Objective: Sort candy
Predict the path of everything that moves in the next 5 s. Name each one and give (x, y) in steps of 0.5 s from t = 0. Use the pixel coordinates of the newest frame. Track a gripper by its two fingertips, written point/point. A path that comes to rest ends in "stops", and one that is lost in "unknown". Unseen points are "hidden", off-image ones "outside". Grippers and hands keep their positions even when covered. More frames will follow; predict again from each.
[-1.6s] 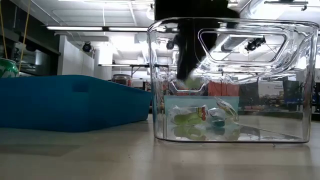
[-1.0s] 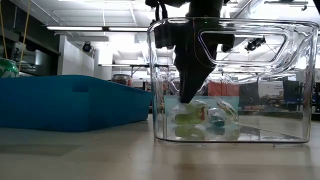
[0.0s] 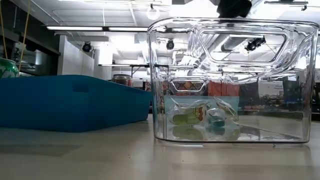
orange wrapped candy: hidden hidden hidden hidden hidden hidden hidden (201, 90) (201, 95) (200, 107) (199, 113)
robot's left gripper: outside outside outside outside outside outside outside (207, 38)/(207, 38) (205, 78)/(205, 78) (204, 69)/(210, 62) outside
robot's right gripper: (219, 16)/(218, 26) (217, 14)/(217, 25) (216, 15)/(216, 25) (212, 18)/(214, 28) (212, 19)/(213, 28) (211, 16)/(212, 26) outside outside outside outside/(214, 1) outside/(244, 9)

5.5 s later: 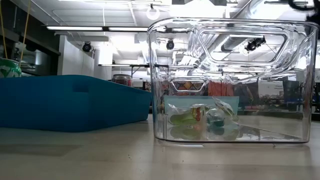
green wrapped candy: hidden hidden hidden hidden hidden hidden hidden hidden hidden (186, 62) (184, 102)
robot's right gripper: outside outside outside outside outside outside outside outside outside (193, 71)/(193, 71) (196, 81)/(192, 83)

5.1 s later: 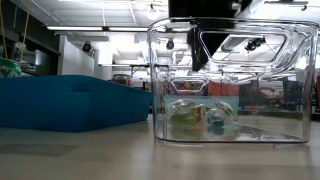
robot's right gripper: (200, 73)/(195, 77) (287, 12)/(270, 31) outside outside outside outside outside outside outside outside outside

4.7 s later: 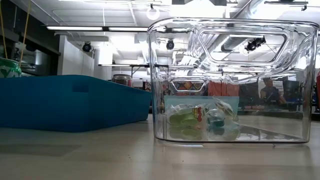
robot's right gripper: outside outside outside outside outside outside (189, 26)/(189, 26) (192, 84)/(192, 85) (194, 59)/(191, 65) (218, 6)/(219, 15) (226, 21)/(230, 32)

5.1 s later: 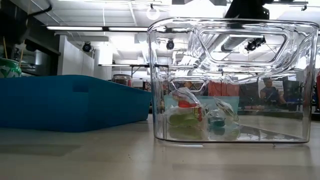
robot's left gripper: outside outside outside outside outside (220, 9)/(220, 9) (212, 39)/(220, 28) outside outside stops
robot's right gripper: (226, 22)/(230, 32) (226, 22)/(230, 33) (225, 21)/(229, 32) (224, 19)/(228, 31) outside/(213, 14) outside outside outside/(282, 21) outside outside outside

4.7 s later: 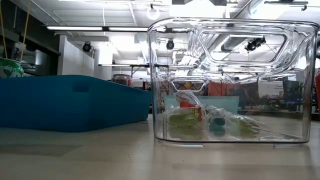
green wrapped candy: hidden hidden (193, 7) (192, 58) (197, 104) stops
robot's right gripper: outside outside outside (195, 60)/(195, 60) (204, 105)/(197, 103) (233, 42)/(219, 49) outside outside outside outside (195, 0)/(195, 0)

